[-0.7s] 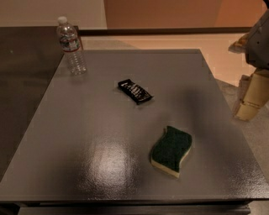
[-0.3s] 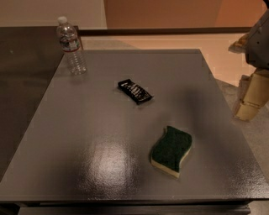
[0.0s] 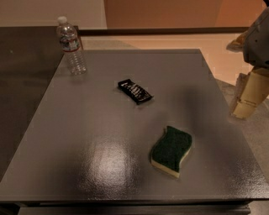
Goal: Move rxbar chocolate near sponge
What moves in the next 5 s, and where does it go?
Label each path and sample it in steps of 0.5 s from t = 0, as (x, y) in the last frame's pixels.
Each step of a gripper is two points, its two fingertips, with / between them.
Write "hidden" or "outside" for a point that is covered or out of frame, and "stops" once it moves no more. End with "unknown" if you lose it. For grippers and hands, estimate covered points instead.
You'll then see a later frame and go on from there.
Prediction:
black rxbar chocolate bar: (135, 92) (135, 92) (135, 92) (135, 92) (135, 92) (135, 92) (135, 92) (134, 91) (134, 90) (137, 87) (147, 81)
robot gripper with tan fingers: (237, 116)/(228, 47) (211, 116)/(209, 51) (184, 115)/(187, 56) (162, 114)/(167, 60) (151, 113)/(158, 63) (145, 113)/(153, 67) (139, 112)/(148, 70) (139, 107)/(145, 79) (140, 101)/(144, 85) (145, 94)/(146, 86) (156, 84)/(156, 78)

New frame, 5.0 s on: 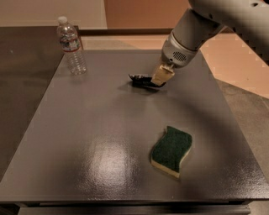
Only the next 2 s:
black rxbar chocolate bar: (147, 81) (159, 86) (170, 90) (177, 97) (175, 109)
robot gripper with tan fingers: (156, 84)/(156, 78) (169, 87)/(167, 82) (181, 91)/(179, 85) (190, 98)/(187, 91) (190, 110)/(187, 104)

